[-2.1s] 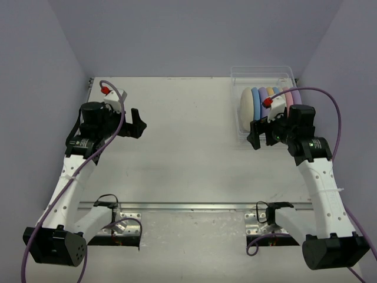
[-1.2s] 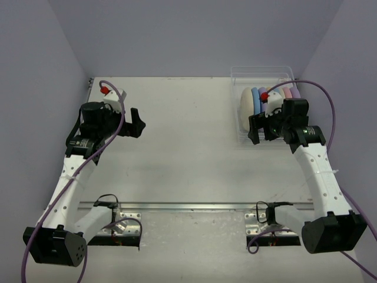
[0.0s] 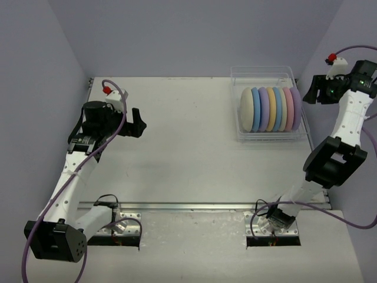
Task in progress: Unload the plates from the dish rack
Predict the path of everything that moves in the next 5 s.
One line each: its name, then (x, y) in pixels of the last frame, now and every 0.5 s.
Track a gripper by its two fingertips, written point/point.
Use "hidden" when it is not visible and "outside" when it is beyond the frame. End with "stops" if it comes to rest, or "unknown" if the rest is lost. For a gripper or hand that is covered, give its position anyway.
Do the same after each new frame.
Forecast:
purple plate: (296, 109) (296, 109) (296, 109) (295, 108) (295, 104) (302, 94) (310, 79) (229, 91) (198, 120) (189, 126) (188, 127)
robot's left gripper: (127, 120)/(146, 125) (127, 120)/(146, 126) (128, 120)/(147, 126) (129, 121)/(147, 126) (129, 121)/(147, 126) (128, 121)/(147, 126) (130, 120)/(148, 125) (137, 106)/(151, 111) (154, 113)/(165, 119) (161, 121)/(167, 124) (167, 122)/(167, 122)
robot's right gripper: (304, 98)/(316, 98) (302, 98)/(309, 97) (298, 104)/(302, 104) (294, 107)/(295, 107) (294, 104)/(295, 104) (302, 93)/(302, 93) (300, 88)/(300, 88) (227, 116)/(227, 116) (206, 144)/(206, 144) (201, 147)/(201, 147) (199, 147)/(199, 147)

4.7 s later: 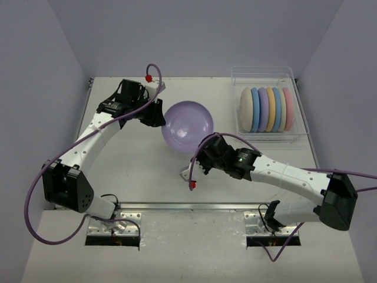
purple plate: (187, 126) (188, 127) (169, 113) (153, 106) (146, 108) stops
pink plate: (288, 109) (288, 109) (288, 109) (288, 109) (288, 109) (288, 109) (288, 109) (288, 109) (288, 106) (293, 100) (306, 87)
robot's left gripper: (164, 122)/(166, 123) (167, 121)/(167, 121) (150, 114)/(150, 114) (132, 110)/(132, 110) (124, 115)/(130, 113) (121, 117)/(132, 113) (117, 105)/(131, 103) (118, 105)/(131, 102) (117, 104)/(131, 102) (115, 105)/(132, 102) (114, 102)/(131, 99)
robot's right gripper: (200, 147)/(200, 147) (199, 148)/(197, 145) (209, 147)/(204, 127) (237, 118)/(252, 101) (275, 108)/(296, 105) (298, 90)/(307, 90) (292, 102)/(296, 102) (288, 106)/(291, 106) (287, 106)/(287, 106) (291, 100)/(291, 100) (305, 85)/(305, 85)

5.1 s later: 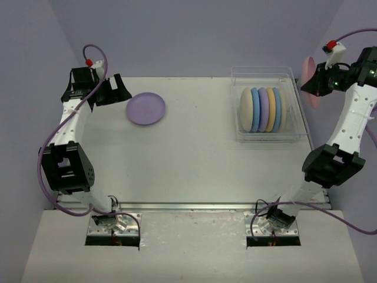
pink plate: (310, 83) (232, 81) (200, 115) (190, 122) (188, 125) (162, 102) (154, 100) (146, 103) (145, 107) stops
robot's left gripper: (115, 99)/(132, 97) (122, 89)/(140, 92) (149, 101)/(163, 109) (160, 114)/(168, 119) (168, 120)/(168, 120) (146, 105)/(146, 105) (137, 102)/(138, 102) (128, 107)/(129, 107) (122, 110)/(133, 106) (123, 92)/(141, 94) (130, 96)/(148, 99)
robot's right gripper: (301, 87)/(301, 87) (232, 110)/(232, 110) (211, 140)/(211, 140) (206, 141)/(206, 141) (202, 143)/(202, 143) (218, 141)/(216, 119) (259, 116)/(280, 107) (277, 110)/(293, 112) (287, 98)/(293, 100) (290, 98)/(293, 99) (286, 106)/(289, 106)

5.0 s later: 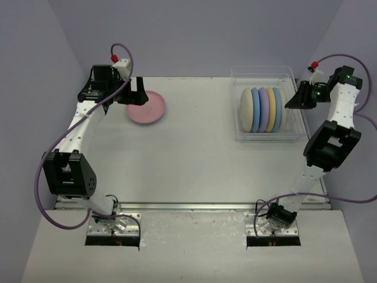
cream plate: (282, 110) (282, 110) (282, 110) (291, 95) (273, 92) (202, 117) (192, 128) (185, 124) (156, 96) (144, 99) (145, 106)
robot's left gripper: (130, 96)/(148, 99) (131, 97)/(149, 101) (131, 98)/(149, 101) (131, 98)/(149, 101) (132, 92)/(149, 94) (136, 86)/(152, 91) (162, 112)/(171, 118) (170, 119)/(170, 119) (136, 98)/(136, 98) (129, 106)/(129, 106) (124, 110)/(134, 106)
robot's right gripper: (286, 106)/(288, 107) (281, 107)/(282, 107) (280, 107)/(280, 107) (289, 97)/(289, 97) (270, 90)/(270, 90) (213, 141)/(213, 141) (206, 142)/(206, 142) (204, 144)/(203, 144) (218, 151)/(209, 132) (240, 122)/(255, 104) (275, 107)/(288, 108)

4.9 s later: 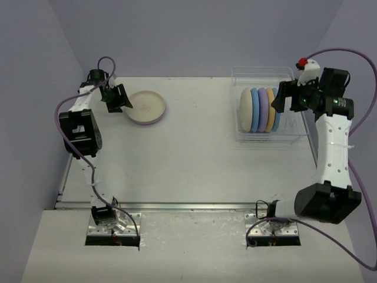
blue plate: (276, 110) (276, 110) (276, 110) (276, 110) (277, 109) (281, 99) (298, 80) (234, 92) (208, 118) (198, 119) (183, 109)
robot's left gripper: (125, 111)/(133, 108) (123, 99)/(136, 97) (142, 102)/(157, 107) (141, 104)/(157, 109) (141, 104)/(157, 108) (140, 103)/(157, 108) (136, 97)/(154, 99) (135, 85)/(153, 89) (158, 102)/(173, 110) (172, 115)/(178, 119) (173, 112)/(173, 112)
robot's right gripper: (271, 104)/(291, 101) (282, 99)/(288, 100) (281, 103)/(285, 104) (277, 106)/(279, 107) (276, 107)/(276, 107) (283, 98)/(283, 98) (295, 83)/(295, 83) (235, 113)/(235, 113) (218, 139)/(218, 139) (209, 139)/(209, 139) (214, 146)/(209, 135)

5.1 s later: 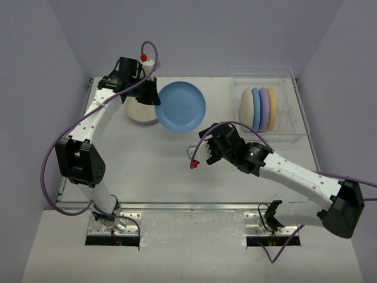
blue plate: (180, 107) (150, 98) (147, 101) (144, 105) stops
yellow plate: (270, 110) (270, 110) (270, 110) (270, 110) (270, 110) (270, 110) (271, 109) (274, 102) (286, 83) (228, 105) (197, 125)
robot's left gripper: (160, 102)/(160, 102) (132, 99)/(132, 99) (128, 105)/(128, 105) (122, 105)/(131, 103) (114, 88)/(131, 88) (128, 96)/(145, 97) (127, 96)/(144, 98) (125, 94)/(144, 95) (124, 92)/(143, 93) (129, 84)/(148, 87) (162, 109)/(173, 116)
robot's right gripper: (217, 142)/(214, 125) (246, 114)/(260, 100) (267, 112)/(282, 109) (275, 105)/(284, 106) (278, 102)/(282, 103) (275, 103)/(278, 104) (272, 104)/(272, 105) (275, 98)/(275, 98) (286, 82)/(286, 82) (228, 131)/(228, 131) (209, 145)/(209, 145)

